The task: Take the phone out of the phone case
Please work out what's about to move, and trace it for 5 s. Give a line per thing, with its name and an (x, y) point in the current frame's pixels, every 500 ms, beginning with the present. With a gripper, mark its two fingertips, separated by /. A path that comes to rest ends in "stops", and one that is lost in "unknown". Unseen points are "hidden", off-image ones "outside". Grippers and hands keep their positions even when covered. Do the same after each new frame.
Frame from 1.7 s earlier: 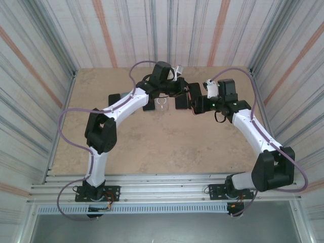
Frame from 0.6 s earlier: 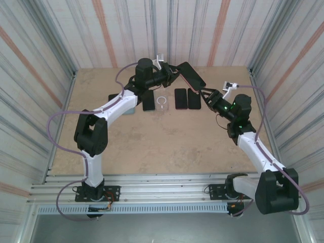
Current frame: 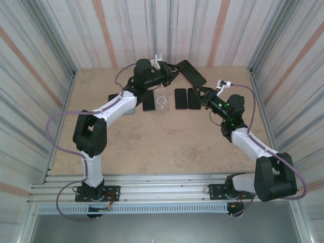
black phone with blue edge: (191, 74) (191, 73) (191, 71) (191, 70) (191, 69) (180, 69) (178, 82) (177, 86) (175, 87) stops
pink phone case: (191, 74) (191, 73) (191, 72) (191, 71) (191, 70) (180, 70) (178, 82) (177, 86) (175, 86) stops
robot's left gripper: (182, 68)/(182, 67) (181, 67)/(181, 66) (181, 66)/(181, 65) (181, 66)/(181, 64) (179, 64)/(179, 63) (174, 56)/(175, 56) (175, 73)/(175, 73) (174, 75)/(174, 76) (173, 76)/(173, 76) stops
robot's right gripper: (194, 87)/(194, 88) (194, 85)/(194, 86) (194, 84)/(194, 84) (195, 86)/(195, 86) (196, 90)/(198, 91) (195, 93)/(199, 90) (183, 105)/(185, 100) (182, 106)/(183, 104) (180, 106)/(181, 105) (179, 106)/(180, 104) (180, 102)/(180, 100)

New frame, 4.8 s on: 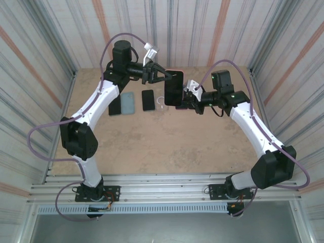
black phone with blue edge: (174, 88) (174, 85) (174, 82) (175, 75) (175, 67) (177, 68) (177, 69) (181, 69) (182, 67) (180, 66) (179, 66)
pink phone case: (174, 88) (174, 85) (174, 83) (175, 76) (175, 68) (177, 69) (177, 70) (181, 70) (182, 69) (180, 69) (179, 69)
robot's left gripper: (172, 77)/(171, 78) (172, 75)/(172, 76) (173, 71)/(173, 71) (168, 62)/(168, 62) (167, 58)/(167, 57) (168, 60)/(168, 59) (169, 64)/(168, 59) (169, 74)/(170, 65) (178, 83)/(179, 76) (178, 84)/(179, 77) (179, 85)/(180, 78)
robot's right gripper: (180, 103)/(180, 101) (178, 101)/(179, 98) (176, 99)/(179, 93) (178, 88)/(181, 87) (179, 81)/(180, 83) (182, 77)/(182, 79) (182, 78)/(182, 78) (186, 75)/(186, 75) (184, 75)/(184, 76) (182, 74)/(182, 75) (181, 74)/(181, 75)

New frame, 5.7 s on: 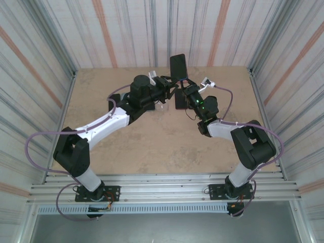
black phone with blue edge: (179, 67) (179, 68) (177, 68) (176, 68) (176, 68) (184, 74) (195, 82) (205, 90) (208, 93) (210, 96) (211, 98)
pink phone case: (179, 69) (179, 70) (178, 71) (176, 72) (176, 73) (191, 77) (210, 81) (228, 85) (232, 87) (233, 89) (232, 91)
robot's left gripper: (177, 85)/(178, 78) (176, 83)/(177, 77) (176, 82)/(177, 76) (174, 76)/(174, 73) (174, 74)/(174, 73) (178, 73)/(178, 72) (188, 83)/(188, 82) (204, 94)/(204, 93) (209, 98)/(209, 97) (210, 100)/(210, 99) (211, 101)/(211, 100)
robot's right gripper: (181, 76)/(181, 76) (181, 76)/(181, 76) (180, 77)/(180, 77) (178, 77)/(178, 77) (177, 79)/(177, 79) (177, 83)/(177, 84) (209, 84)/(209, 85) (231, 90)/(232, 91) (235, 93)/(236, 94) (235, 95)/(236, 96) (233, 97)/(234, 98)

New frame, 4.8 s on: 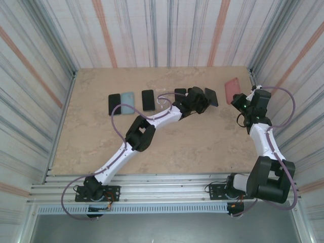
pink phone case: (233, 91) (231, 92) (230, 94) (229, 94) (229, 94) (230, 94) (231, 100) (228, 98) (224, 97) (223, 98) (223, 100)
robot's left gripper: (210, 101)/(211, 100) (211, 101)/(212, 100) (208, 105)/(212, 101) (206, 107)/(212, 102) (206, 107)/(213, 104) (205, 108)/(213, 106) (208, 101)/(216, 100) (210, 91)/(221, 89) (201, 90)/(212, 88) (195, 91)/(206, 88) (187, 86)/(198, 85)
robot's right gripper: (234, 96)/(235, 97) (233, 97)/(233, 98) (231, 99)/(231, 100) (231, 99)/(231, 100) (231, 99)/(232, 100) (231, 98)/(232, 99) (232, 104)/(233, 104) (230, 101)/(231, 102) (226, 100)/(227, 101) (225, 100)/(229, 106) (228, 100)/(235, 108)

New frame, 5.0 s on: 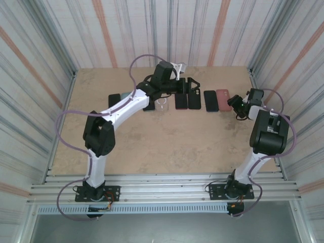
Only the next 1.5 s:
robot's left gripper: (187, 86)/(198, 85) (154, 91)/(168, 96) (111, 110)/(127, 112) (103, 112)/(119, 113)
robot's right gripper: (228, 100)/(235, 108) (207, 94)/(222, 97) (212, 108)/(228, 109) (212, 115)/(228, 115)

